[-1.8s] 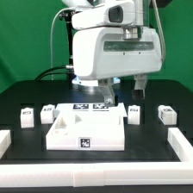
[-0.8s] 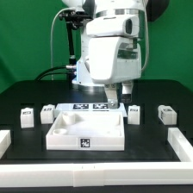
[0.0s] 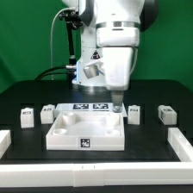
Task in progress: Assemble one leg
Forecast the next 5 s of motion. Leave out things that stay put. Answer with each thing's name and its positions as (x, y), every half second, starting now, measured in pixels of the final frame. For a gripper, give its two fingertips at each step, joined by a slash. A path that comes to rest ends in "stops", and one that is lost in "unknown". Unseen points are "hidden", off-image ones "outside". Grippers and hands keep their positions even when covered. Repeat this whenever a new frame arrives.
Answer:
white square tabletop: (87, 130) (87, 130) (87, 130) (87, 130) (87, 130) (87, 130) (86, 129) (85, 128) (94, 130) (111, 134) (127, 138)
gripper: (116, 111)/(117, 107) (119, 109)/(117, 105) (108, 111)/(108, 107) (100, 112)/(101, 107) (97, 112)/(99, 108) (94, 122)/(96, 115) (96, 119)/(97, 117) (96, 119)/(96, 118) (97, 119)/(97, 118) (121, 125)/(120, 124) (122, 125)/(122, 124)

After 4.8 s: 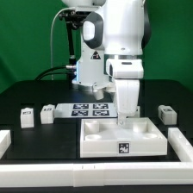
white square tabletop: (121, 137) (136, 140) (138, 143) (137, 145) (136, 146) stops
gripper: (121, 125)/(120, 124) (134, 128)/(134, 127) (137, 130)/(136, 129) (135, 131)/(134, 130) (137, 134)/(133, 127) (137, 135)/(133, 127) (142, 119)/(140, 114) (144, 113)/(145, 108) (134, 112)/(153, 108) (150, 108)/(175, 105) (160, 106)/(184, 103)

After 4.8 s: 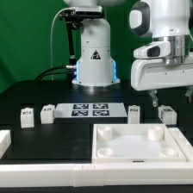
white table leg: (167, 115) (167, 115) (167, 115) (167, 115) (167, 115) (166, 115) (164, 114) (162, 108) (163, 106) (164, 98) (164, 93)
gripper: (161, 106)/(185, 103) (159, 105)/(182, 103) (153, 105)/(176, 105) (152, 110)/(175, 110) (151, 113)/(174, 113) (157, 113)/(168, 113) (157, 113)/(168, 113) (154, 102)/(164, 103) (158, 105)/(169, 105) (158, 98)/(170, 98) (155, 93)/(167, 92)

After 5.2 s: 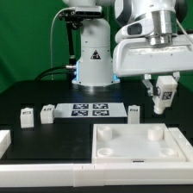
white table leg: (165, 94) (169, 103) (168, 109) (164, 111) (163, 114) (165, 117) (177, 125) (174, 127) (174, 128) (172, 133) (172, 135)
gripper: (155, 93)/(167, 92) (161, 105)/(174, 104) (160, 108)/(174, 107) (149, 114)/(164, 114) (154, 114)/(169, 113) (156, 118)/(171, 117) (167, 125)/(182, 124) (164, 130)/(180, 129) (163, 130)/(179, 129) (162, 136)/(177, 135) (161, 136)/(177, 135)

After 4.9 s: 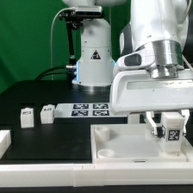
gripper: (161, 136)/(177, 135) (153, 137)/(185, 136) (151, 138)/(186, 135) (152, 133)/(187, 131) (152, 131)/(187, 129) (155, 133)/(191, 130) (152, 133)/(188, 130) (161, 133)/(178, 132) (162, 132)/(179, 132) (161, 133)/(176, 135) (169, 131)/(177, 136)

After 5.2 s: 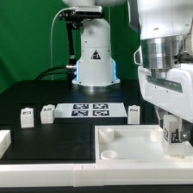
gripper: (168, 130)/(180, 137) (162, 129)/(191, 136) (154, 132)/(191, 133) (156, 133)/(189, 132) (164, 133)/(181, 132) (164, 132)/(179, 134) (169, 131)/(176, 135) (168, 129)/(180, 137) (157, 132)/outside (153, 135)/(191, 134) (163, 135)/(182, 134)

